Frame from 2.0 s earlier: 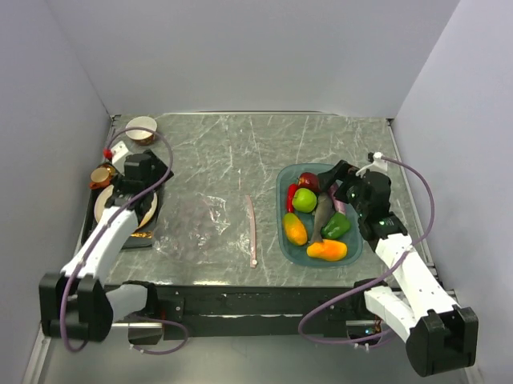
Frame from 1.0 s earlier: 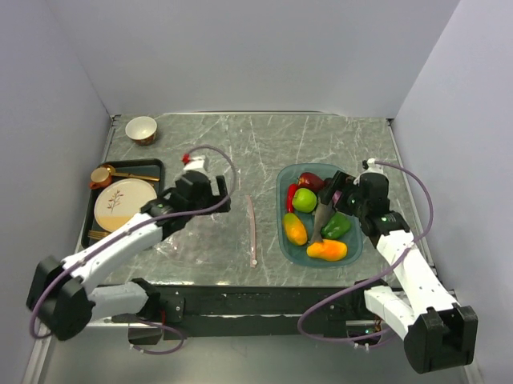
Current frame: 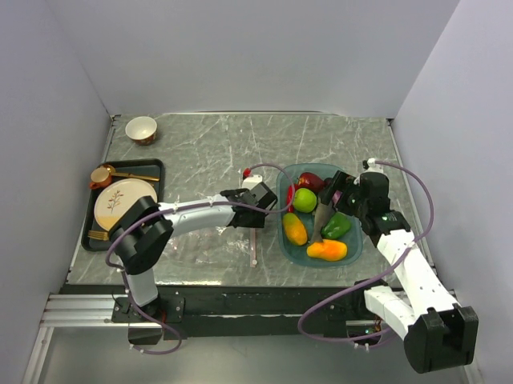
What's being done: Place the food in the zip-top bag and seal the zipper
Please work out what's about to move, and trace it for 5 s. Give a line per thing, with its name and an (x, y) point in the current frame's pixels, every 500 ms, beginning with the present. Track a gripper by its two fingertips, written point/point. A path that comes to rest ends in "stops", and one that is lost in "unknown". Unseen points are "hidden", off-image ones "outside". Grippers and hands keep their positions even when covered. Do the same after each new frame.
robot's left gripper: (242, 221)/(257, 222) (250, 226)/(260, 226) (255, 226)/(258, 227) (252, 226)/(262, 226) (259, 230)/(265, 230) (257, 230)/(262, 230) (260, 230)/(260, 230) (260, 219)/(260, 219) (250, 229)/(263, 230) (253, 231)/(258, 231) (255, 231)/(255, 231)

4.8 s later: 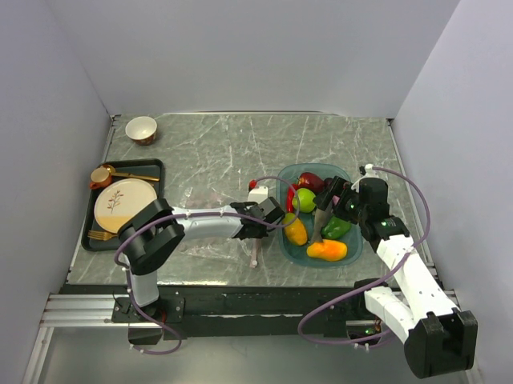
clear zip-top bag: (213, 225) (212, 226) (216, 216) (217, 210) (216, 210) (215, 210) (214, 208) (214, 207) stops
robot's left gripper: (256, 231)/(256, 231) (252, 228)/(252, 228) (253, 203)/(253, 203) (247, 198)/(247, 198) (245, 193)/(249, 193) (236, 197)/(260, 194) (236, 210)/(261, 209) (232, 208)/(252, 207) (235, 206)/(243, 205) (226, 196)/(226, 196) (219, 194)/(219, 194)
robot's right gripper: (315, 199)/(336, 208) (311, 201)/(330, 210) (284, 206)/(298, 212) (255, 190)/(267, 196) (254, 195)/(254, 195) (251, 197)/(251, 197) (247, 193)/(247, 193) (248, 196)/(248, 196) (250, 197)/(250, 197) (254, 201)/(254, 201) (255, 202)/(255, 202)

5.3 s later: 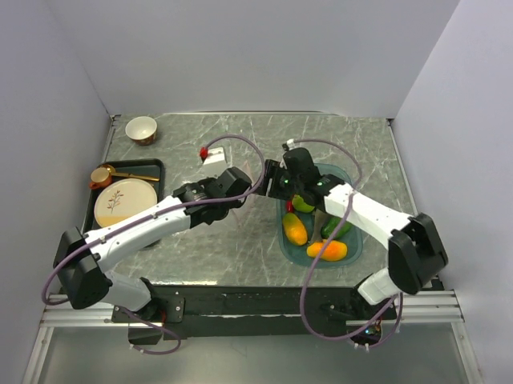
clear zip-top bag: (219, 204) (217, 205) (216, 206) (216, 206) (216, 206) (216, 206) (216, 206) (217, 211) (220, 217) stops
gray toy fish: (322, 214) (322, 214) (322, 214) (322, 213) (319, 198) (300, 196) (273, 208) (254, 211) (239, 212) (229, 214) (225, 216)
robot's left gripper: (227, 195)/(227, 195) (234, 198)/(234, 198) (233, 201)/(233, 201) (233, 202)/(233, 202) (233, 202)/(233, 202) (234, 199)/(234, 199) (235, 199)/(235, 199) (235, 207)/(235, 207) (246, 214)/(246, 214) (245, 214)/(245, 214) (241, 209)/(241, 209)
robot's right gripper: (253, 190)/(268, 194) (307, 195)/(325, 204) (312, 225)/(326, 233) (313, 232)/(313, 232) (321, 209)/(321, 209) (296, 214)/(296, 214) (278, 232)/(278, 232) (266, 232)/(266, 232) (254, 218)/(254, 218) (248, 218)/(248, 218) (246, 206)/(255, 208)

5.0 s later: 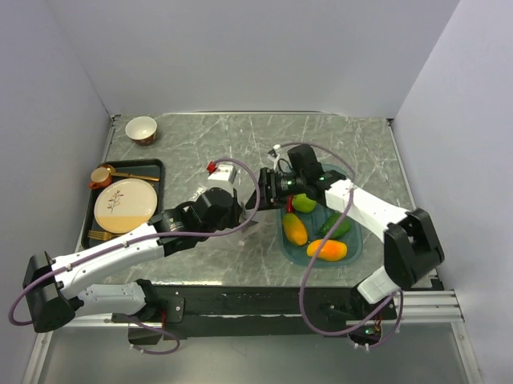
clear zip-top bag: (220, 215) (221, 213) (219, 211) (209, 202) (200, 197) (209, 206) (219, 206) (224, 208) stops
gray toy fish: (224, 216) (221, 214) (220, 213) (210, 202) (201, 194) (211, 207) (219, 210) (223, 214) stops
robot's left gripper: (241, 209)/(241, 209) (239, 204)/(239, 204) (238, 203)/(238, 203) (218, 182)/(218, 182) (192, 175)/(192, 175) (218, 187)/(218, 187) (231, 191)/(231, 191) (239, 195)/(239, 195) stops
robot's right gripper: (246, 206)/(255, 208) (267, 198)/(277, 201) (261, 204)/(270, 206) (249, 182)/(249, 182) (236, 189)/(236, 189) (256, 192)/(256, 192) (263, 196)/(273, 197) (300, 195)/(322, 203) (299, 201)/(320, 209) (296, 198)/(312, 204) (299, 194)/(314, 200)

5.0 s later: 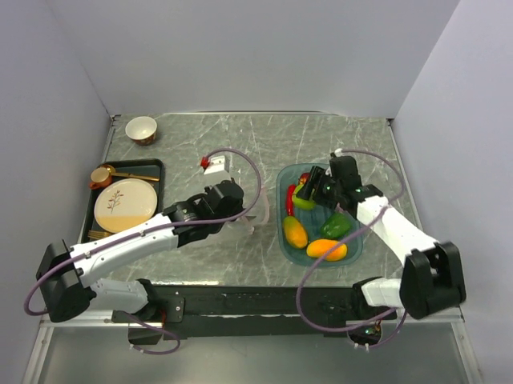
green apple: (305, 197) (289, 196) (263, 205) (240, 211) hidden hidden hidden hidden hidden hidden hidden
robot's left gripper: (241, 198)/(241, 198) (242, 199)/(242, 199) (241, 195)/(241, 195) (235, 193)/(235, 193) (225, 189)/(225, 189) (229, 187)/(229, 187) (232, 191)/(232, 191) stops
robot's right gripper: (299, 195)/(314, 201) (285, 193)/(298, 198) (254, 205)/(266, 207) (242, 197)/(260, 199) (281, 181)/(304, 187) (303, 191)/(327, 200) (306, 197)/(329, 206) (304, 183)/(324, 196) (305, 175)/(324, 190) (304, 178)/(324, 192) (303, 182)/(320, 193)

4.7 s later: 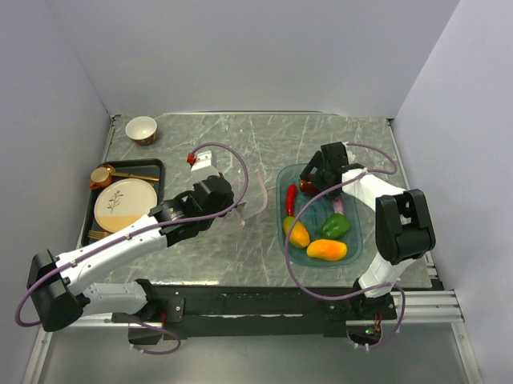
dark red apple: (311, 185) (310, 185) (310, 185) (309, 185) (310, 186) (313, 185) (308, 180) (289, 183) (266, 195) (257, 193) (234, 205)
robot's right gripper: (304, 179)/(323, 192) (303, 184)/(320, 194) (302, 195)/(324, 202) (302, 183)/(323, 194) (301, 178)/(323, 188) (304, 182)/(323, 189) (304, 171)/(324, 179) (282, 177)/(299, 183) (256, 193)/(274, 196) (249, 190)/(268, 192) (253, 184)/(277, 185)

